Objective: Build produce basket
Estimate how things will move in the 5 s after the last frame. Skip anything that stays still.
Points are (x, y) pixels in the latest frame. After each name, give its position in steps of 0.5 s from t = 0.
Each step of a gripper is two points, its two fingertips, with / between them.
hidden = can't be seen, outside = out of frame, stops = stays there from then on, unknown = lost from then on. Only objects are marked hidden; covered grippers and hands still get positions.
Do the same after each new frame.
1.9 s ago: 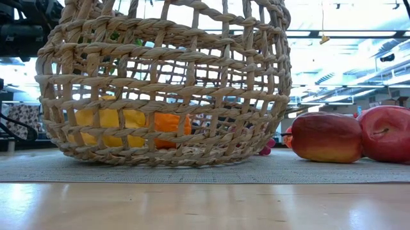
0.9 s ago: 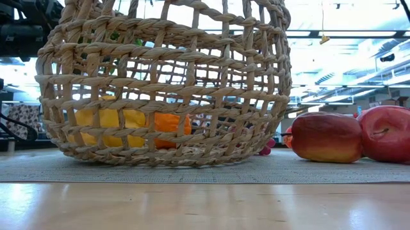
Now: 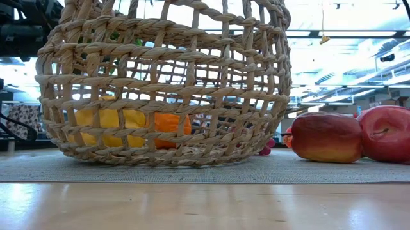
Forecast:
green pear: hidden (174, 17) (167, 64) (142, 87) (118, 110) (113, 115) stops
dark red and yellow apple: (327, 137) (327, 137) (327, 137) (327, 137) (327, 137) (327, 137) (327, 137) (330, 135) (332, 116) (313, 34) hidden
robot's right gripper: outside outside/(156, 26) outside/(155, 39) outside outside (297, 33)/(303, 48) (309, 71)/(311, 89) (314, 141)/(315, 141) (321, 130)/(321, 131) (309, 26)/(303, 50) outside

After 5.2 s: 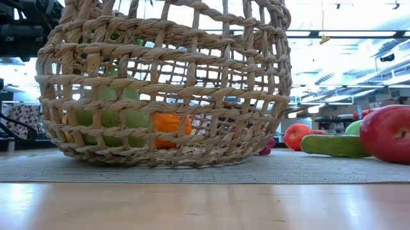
robot's right gripper: outside outside outside outside outside outside outside outside outside outside (144, 37)/(154, 68)

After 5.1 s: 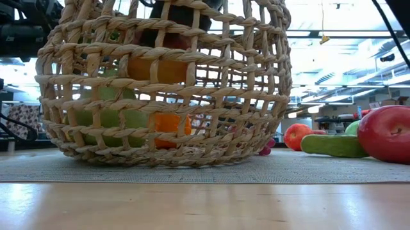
green pear: (113, 115) (121, 115) (121, 116) (116, 116) stops
dark red and yellow apple: (160, 56) (192, 102) (213, 129) (217, 128) stops
green cucumber: (338, 146) (338, 146) (338, 146) (338, 146) (338, 146) (338, 146) (338, 146) (339, 146) (330, 127) (285, 53) (253, 2)
large glossy red apple: (391, 134) (391, 134) (391, 134) (391, 134) (391, 134) (391, 134) (391, 134) (399, 134) stops
small orange fruit: (168, 130) (164, 130) (159, 129) (156, 128) stops
robot's right gripper: (146, 42)/(150, 70) (148, 37)/(155, 64) outside (254, 23)/(264, 27) (286, 74)/(297, 79) (321, 104)/(325, 115) (330, 134)/(328, 138) (333, 152)/(329, 151) (316, 132)/(316, 133) (267, 56)/(271, 60) outside

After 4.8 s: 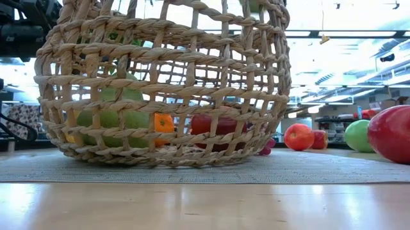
green cucumber: (253, 2) hidden hidden hidden hidden hidden hidden hidden hidden (165, 63) (181, 137)
robot's right gripper: outside outside outside outside outside outside outside outside outside/(152, 0) (151, 36)/(152, 43) outside

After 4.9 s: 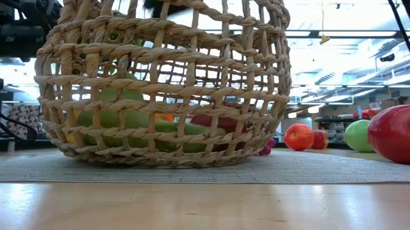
orange-red apple: (299, 137) (299, 137) (299, 137) (299, 137) (298, 136) (296, 135) (271, 58) hidden hidden hidden hidden
robot's right gripper: (150, 1)/(155, 14) outside (262, 62)/(273, 65) (276, 104)/(292, 106) (285, 132)/(303, 131) (289, 143)/(305, 141) (252, 74)/(265, 84) outside outside outside outside

